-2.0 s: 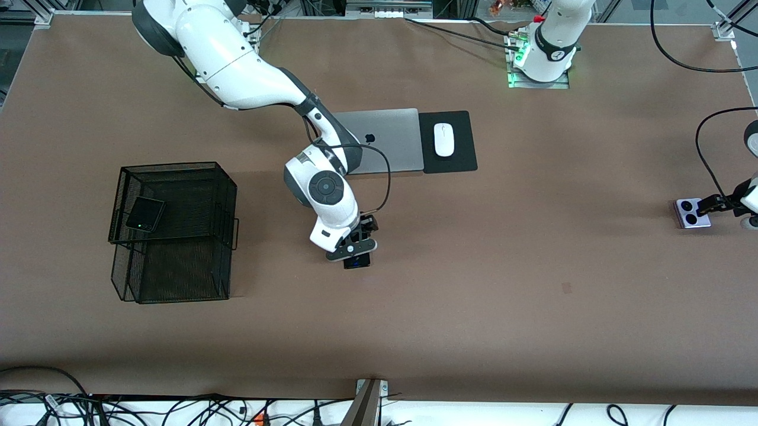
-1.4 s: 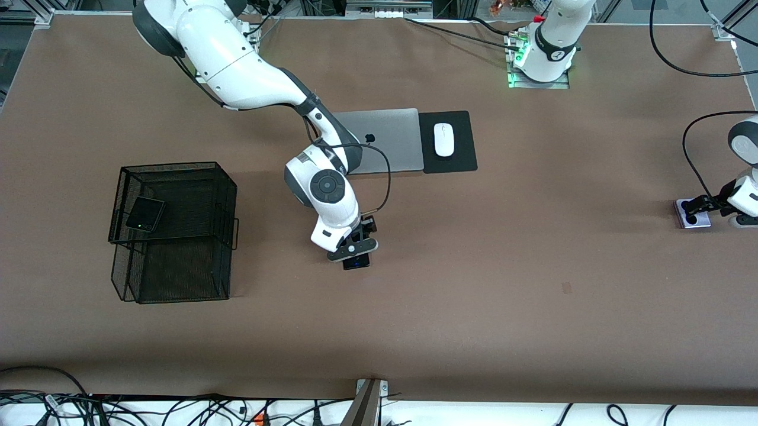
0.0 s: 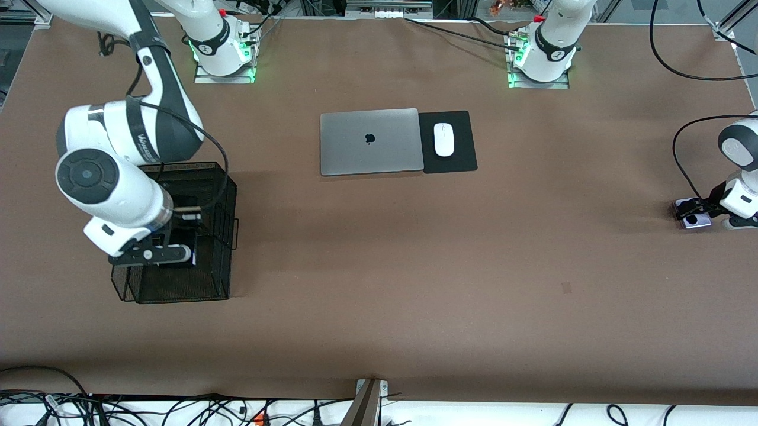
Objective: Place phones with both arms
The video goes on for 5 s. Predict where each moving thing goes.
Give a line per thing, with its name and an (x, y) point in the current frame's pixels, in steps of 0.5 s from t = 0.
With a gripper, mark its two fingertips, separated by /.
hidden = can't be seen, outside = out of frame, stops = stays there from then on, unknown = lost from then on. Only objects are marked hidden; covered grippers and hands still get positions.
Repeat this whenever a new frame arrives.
long black phone: (187, 218) (186, 206) stops
lavender flip phone: (693, 213) (693, 213) (693, 213) (693, 213) (693, 213) (695, 219) (697, 226) (652, 240) (572, 241) (498, 235) (431, 230)
robot's left gripper: (680, 217)/(710, 215) (678, 217)/(707, 214) (676, 218)/(705, 215) (678, 218)/(704, 215) (678, 218)/(704, 215) (680, 220)/(706, 217) (683, 229)/(710, 228) (644, 247)/(671, 243) (562, 248)/(590, 241) (449, 229)/(477, 220) (391, 227)/(419, 221)
robot's right gripper: (163, 230)/(198, 228) (162, 199)/(192, 197) (170, 195)/(199, 194) (174, 197)/(202, 196) (173, 199)/(203, 198) (164, 205)/(200, 205) (143, 204)/(180, 204) (120, 216)/(159, 218) stops

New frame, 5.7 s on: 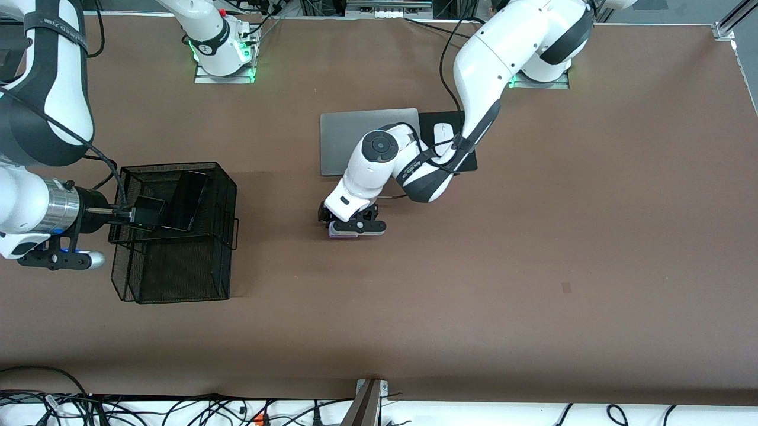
lavender flip phone: (342, 224) (340, 243) (340, 249) stops
robot's left gripper: (327, 224)/(354, 225) (324, 245)/(350, 246) (326, 251)/(352, 252) (323, 251)/(353, 251) (343, 260)/(375, 258) (420, 247)/(457, 248) (531, 235)/(572, 240) (612, 215)/(659, 222) (629, 188)/(680, 194) (648, 160)/(703, 166) (662, 149)/(721, 153)
robot's right gripper: (121, 217)/(160, 220) (122, 217)/(160, 220) (122, 217)/(160, 220) (123, 217)/(161, 219) (129, 215)/(168, 218) (176, 216)/(216, 214) (265, 231)/(302, 227) (315, 245)/(348, 237) (323, 254)/(353, 242) (324, 260)/(353, 248) (324, 260)/(353, 249)

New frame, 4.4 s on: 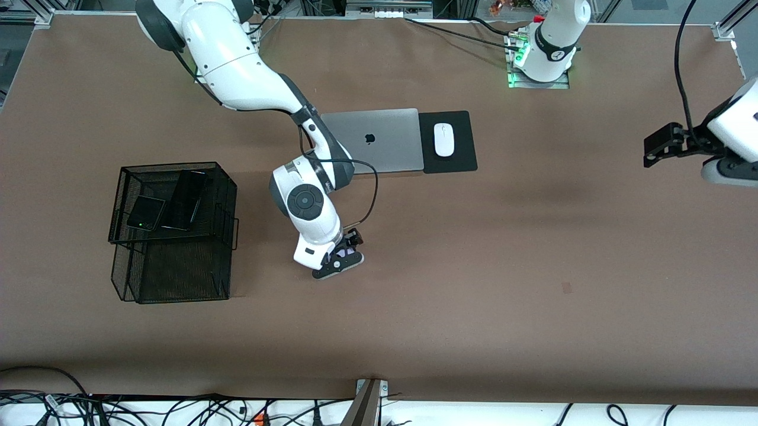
lavender flip phone: (340, 252) (340, 252) (340, 252) (340, 252) (334, 252) (278, 255) (218, 258) (171, 260) (173, 258) stops
robot's left gripper: (647, 162)/(702, 168) (660, 150)/(718, 154) (645, 144)/(701, 150) (639, 146)/(692, 152) (629, 145)/(681, 152) (621, 144)/(673, 152) (621, 144)/(673, 152) (624, 146)/(676, 153) (625, 147)/(677, 154) stops
robot's right gripper: (324, 260)/(353, 248) (324, 260)/(353, 249) (324, 258)/(354, 247) (326, 256)/(352, 247) (323, 260)/(348, 251) (207, 265)/(241, 259) (148, 263)/(181, 261) (157, 257)/(187, 257) (164, 252)/(192, 254) (158, 255)/(190, 257) (139, 256)/(174, 258)

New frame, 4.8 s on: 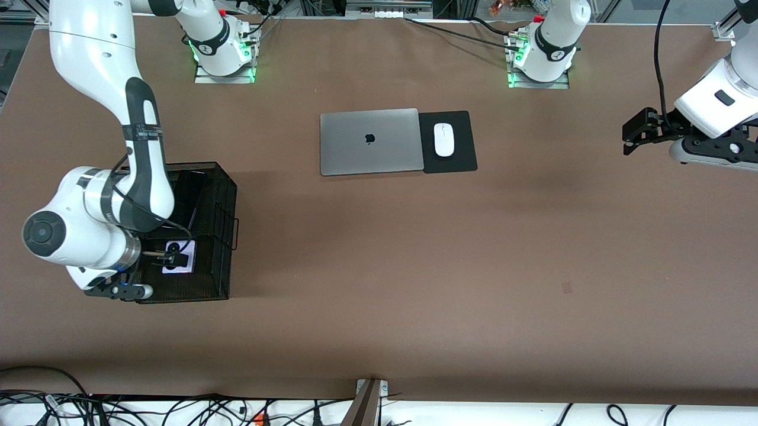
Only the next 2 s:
robot's right gripper: (151, 260)/(185, 262) (121, 245)/(157, 247) (95, 220)/(135, 224) (54, 203)/(96, 206) (76, 193)/(117, 195)

